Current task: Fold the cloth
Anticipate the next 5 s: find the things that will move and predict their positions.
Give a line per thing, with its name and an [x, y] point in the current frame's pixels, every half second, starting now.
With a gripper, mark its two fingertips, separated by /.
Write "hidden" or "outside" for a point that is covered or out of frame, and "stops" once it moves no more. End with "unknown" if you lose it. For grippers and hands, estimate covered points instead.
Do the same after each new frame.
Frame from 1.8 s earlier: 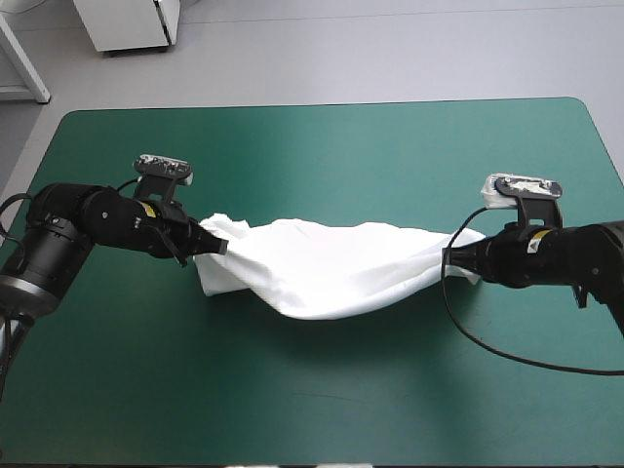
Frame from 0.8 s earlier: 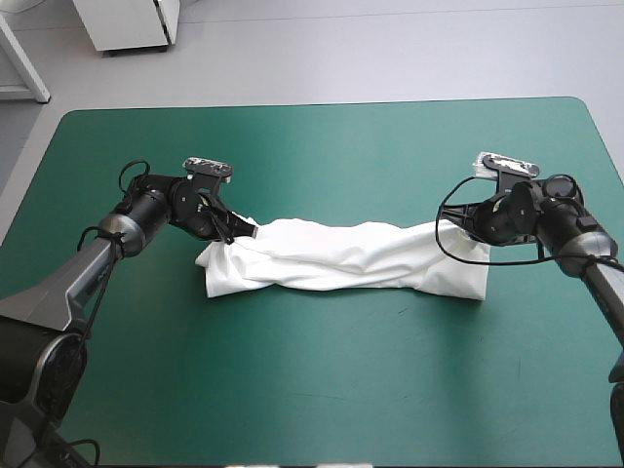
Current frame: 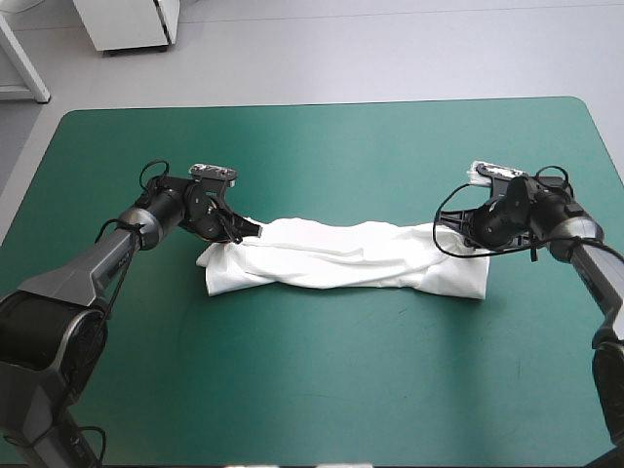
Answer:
white cloth: [343, 256] [343, 256] [343, 256] [343, 256] [343, 256] [343, 256] [343, 256] [342, 255] [341, 254] [336, 243] [331, 236]
left gripper: [252, 226]/[249, 237] [248, 207]/[232, 220] [290, 203]/[285, 218] [320, 213]/[318, 228] [340, 234]/[337, 245] [357, 251]/[353, 258] [357, 251]/[353, 258] [358, 251]/[354, 258] [358, 251]/[354, 258] [358, 251]/[354, 258] [347, 239]/[343, 248]
right gripper: [458, 226]/[463, 237] [461, 212]/[467, 224] [473, 209]/[479, 224] [478, 213]/[484, 231] [478, 220]/[483, 243] [477, 229]/[480, 256] [467, 244]/[469, 275] [459, 237]/[465, 269] [451, 235]/[459, 260] [444, 202]/[447, 219] [433, 178]/[434, 191]

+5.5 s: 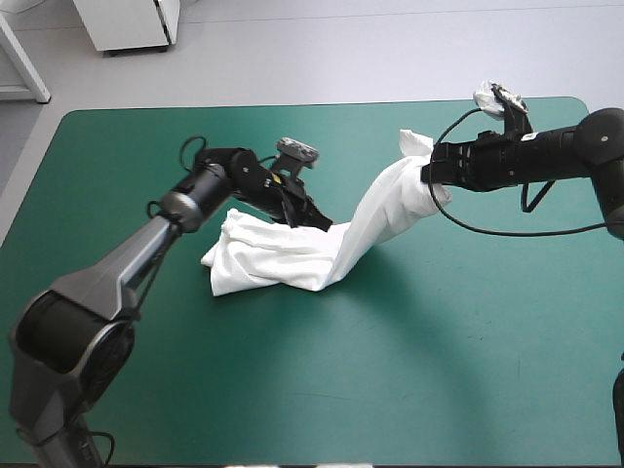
white cloth: [328, 234] [305, 240] [289, 247] [284, 251] [284, 251] [284, 251] [284, 251] [284, 251] [294, 251] [388, 228] [450, 225]
left gripper: [331, 221]/[326, 230] [222, 240]/[229, 264] [190, 295]/[193, 334] [188, 307]/[189, 348] [190, 304]/[191, 345] [190, 299]/[191, 341] [191, 300]/[191, 341] [191, 300]/[191, 341] [191, 299]/[191, 341] [190, 294]/[191, 337] [190, 293]/[191, 336]
right gripper: [423, 170]/[424, 180] [351, 182]/[353, 193] [284, 217]/[286, 229] [244, 233]/[247, 250] [259, 216]/[264, 237] [310, 210]/[321, 231] [328, 225]/[335, 249] [335, 241]/[340, 263] [351, 247]/[356, 263] [444, 226]/[449, 240] [506, 222]/[511, 235]

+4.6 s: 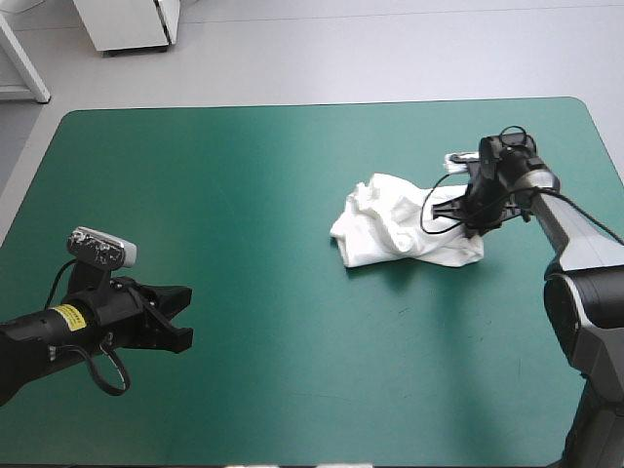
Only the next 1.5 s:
white cloth: [407, 223] [459, 226] [512, 229] [564, 231]
right gripper: [462, 221]/[468, 235] [515, 222]/[520, 235] [568, 223]/[572, 235] [620, 224]/[622, 235]

